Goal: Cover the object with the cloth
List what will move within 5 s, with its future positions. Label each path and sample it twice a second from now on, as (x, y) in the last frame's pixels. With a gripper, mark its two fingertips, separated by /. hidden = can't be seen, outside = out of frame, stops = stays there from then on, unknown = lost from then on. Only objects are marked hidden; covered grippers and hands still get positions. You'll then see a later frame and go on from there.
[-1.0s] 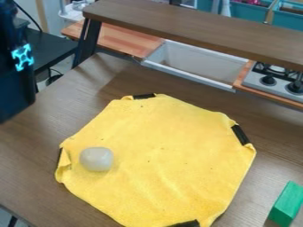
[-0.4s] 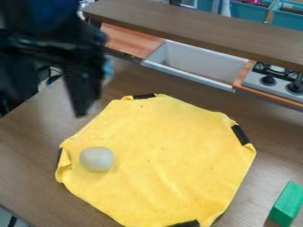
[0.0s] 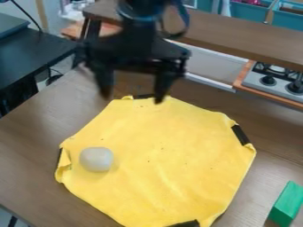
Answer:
yellow cloth: (155, 160) (155, 160) (155, 160) (155, 160) (155, 160) (157, 160) (157, 160) (155, 161) (150, 162) (142, 163) (132, 166)
black robot gripper: (106, 98)/(158, 103) (153, 97)/(192, 95) (186, 114)/(219, 110) (208, 135)/(238, 131) (222, 147)/(252, 144) (235, 146)/(262, 145) (238, 149)/(257, 147) (232, 148)/(242, 146) (210, 131)/(218, 129) (173, 125)/(181, 123) (127, 129)/(136, 128)

